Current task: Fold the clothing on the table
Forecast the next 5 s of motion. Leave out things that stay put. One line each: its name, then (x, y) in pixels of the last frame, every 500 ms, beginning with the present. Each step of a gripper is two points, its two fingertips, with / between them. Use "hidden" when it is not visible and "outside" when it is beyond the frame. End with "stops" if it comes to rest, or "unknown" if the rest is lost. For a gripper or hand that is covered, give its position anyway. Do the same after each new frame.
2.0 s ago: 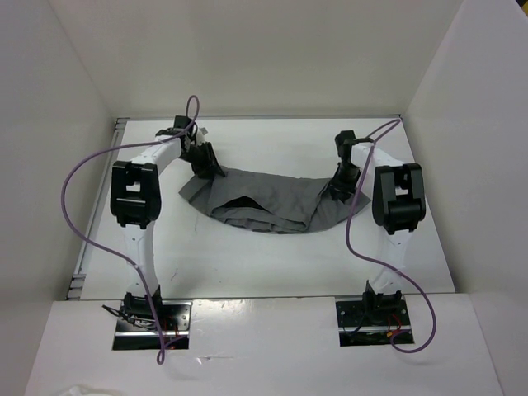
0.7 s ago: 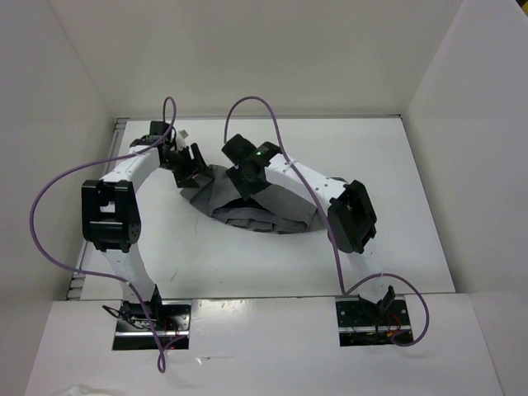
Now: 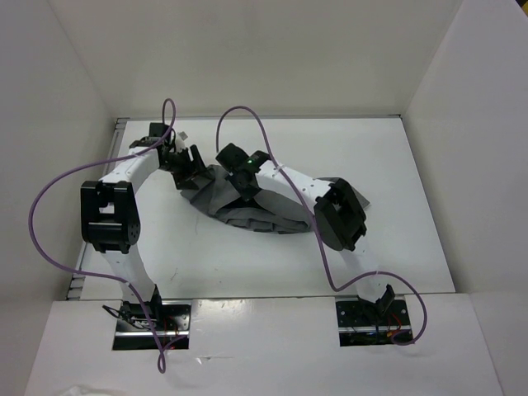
grey pleated skirt: (271, 201) (273, 208) (274, 211) (273, 211) (266, 209) (256, 206) (252, 201) (252, 195) (252, 190) (252, 185) (251, 183)
robot's left gripper: (198, 187)/(212, 178) (198, 191)/(212, 182) (204, 182)/(215, 175) (259, 192)/(259, 192) (240, 208)/(240, 208) (203, 184)/(224, 176) (167, 179)/(190, 171) (182, 193)/(202, 185) (205, 201)/(218, 192) (207, 175)/(207, 175) (204, 173)/(204, 173)
robot's right gripper: (252, 195)/(252, 195) (260, 224)/(260, 224) (266, 210)/(279, 204) (341, 179)/(354, 184) (338, 186)/(350, 193) (290, 186)/(303, 190) (274, 201)/(284, 203) (283, 182)/(293, 185) (282, 185)/(291, 188) (277, 190)/(285, 191) (254, 161)/(254, 161)

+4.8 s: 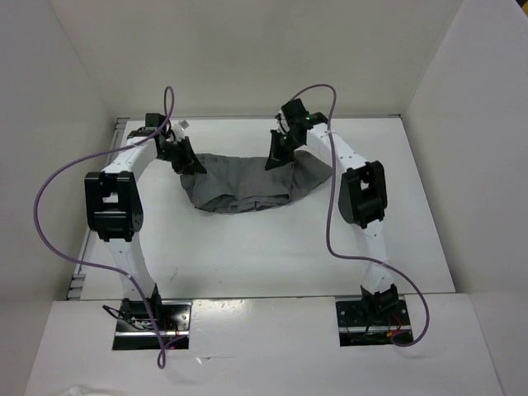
grey pleated skirt: (252, 181) (250, 185) (248, 189) (244, 196) (252, 198) (257, 200) (261, 201) (265, 201) stops
robot's left gripper: (205, 172)/(205, 172) (205, 174)/(205, 174) (214, 169)/(214, 169) (228, 156)/(228, 156) (223, 163)/(223, 163) (229, 165)/(229, 165) (267, 183)/(267, 183) (267, 188)/(283, 186) (273, 155)/(291, 154) (221, 172)/(221, 172) (208, 173)/(208, 173)
robot's right gripper: (265, 170)/(265, 170) (250, 169)/(250, 169) (242, 179)/(242, 179) (227, 190)/(227, 190) (271, 158)/(281, 160) (296, 208)/(305, 211) (288, 203)/(296, 206) (288, 201)/(296, 204) (310, 165)/(320, 169) (246, 168)/(259, 168) (273, 203)/(273, 203)

